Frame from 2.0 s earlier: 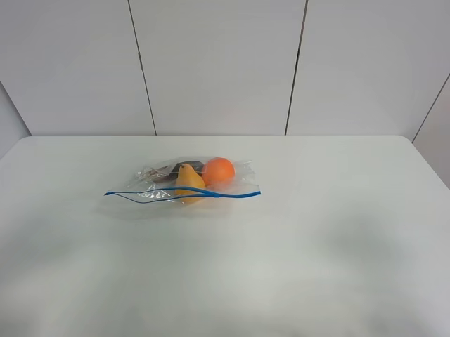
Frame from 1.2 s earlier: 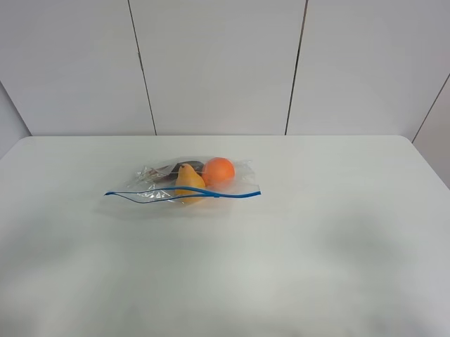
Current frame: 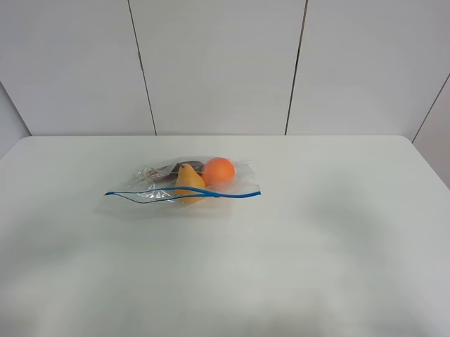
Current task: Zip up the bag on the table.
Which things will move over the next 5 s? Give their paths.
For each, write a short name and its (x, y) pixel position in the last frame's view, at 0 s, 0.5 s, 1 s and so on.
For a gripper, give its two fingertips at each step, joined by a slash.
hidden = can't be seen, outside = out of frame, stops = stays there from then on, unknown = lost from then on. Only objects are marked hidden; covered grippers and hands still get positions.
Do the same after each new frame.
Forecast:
right gripper: outside (340, 156)/(373, 174) (320, 159)/(350, 178) (285, 165)/(308, 185) (249, 171)/(266, 192) (240, 179)/(256, 201) (242, 185)/(258, 205) (229, 190)/(242, 207) (229, 190)/(238, 202) (230, 190)/(233, 198) (230, 190)/(231, 194)

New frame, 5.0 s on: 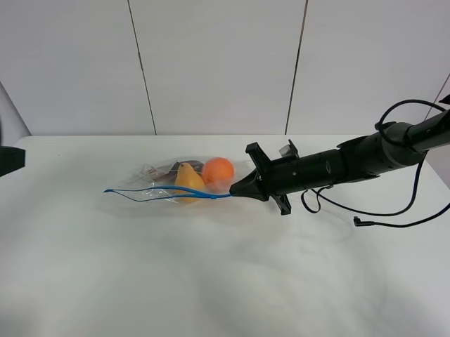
clear zip bag with blue zipper, holding produce: (188, 181) (188, 181) (188, 181) (188, 181) (188, 181) (188, 181) (188, 183) (189, 184) (191, 185) (198, 183) (201, 182)
left gripper: (25, 152)/(25, 165) (89, 173)/(99, 198) (154, 195)/(173, 231) (186, 204)/(199, 239) (210, 196)/(221, 226) (218, 197)/(226, 222) (215, 201)/(218, 209) (204, 199)/(205, 204) (193, 197)/(193, 200) (164, 188)/(164, 191) (140, 181)/(140, 185)
right gripper: (230, 190)/(231, 194) (229, 191)/(230, 195) (229, 191)/(229, 195) (229, 191)/(229, 195) (229, 191)/(229, 195) (229, 191)/(229, 195) (229, 191)/(230, 195) (231, 190)/(232, 195) (233, 190)/(234, 194) (241, 189)/(242, 194) (245, 190)/(246, 195)

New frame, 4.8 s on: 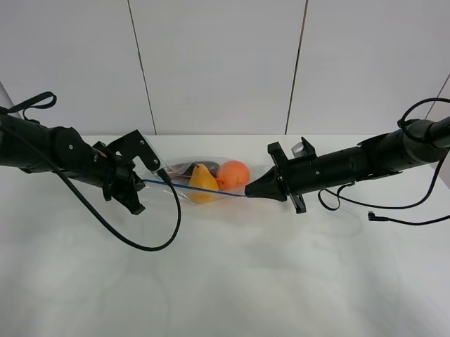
left gripper: (143, 182)/(144, 185) (132, 180)/(132, 183) (126, 176)/(128, 182) (129, 170)/(133, 184) (75, 152)/(74, 171) (41, 143)/(40, 154) outside outside outside outside outside
right gripper: (245, 190)/(246, 195) (245, 190)/(246, 195) (248, 195)/(249, 200) (249, 197)/(251, 202) (252, 201)/(253, 206) (252, 203)/(254, 208) (254, 206)/(255, 211) (255, 209)/(257, 214) stops

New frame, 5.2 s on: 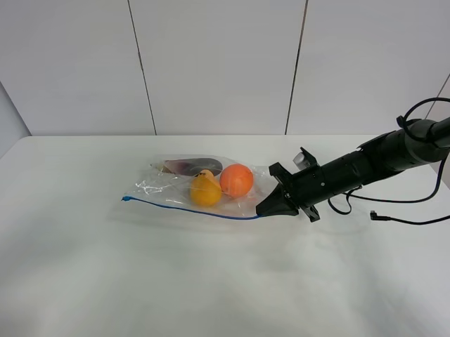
right gripper: (256, 210)/(257, 215) (253, 205)/(262, 214) (251, 199)/(267, 213) (280, 173)/(304, 184) (352, 131)/(388, 133) (400, 114)/(446, 112) outside outside outside outside outside

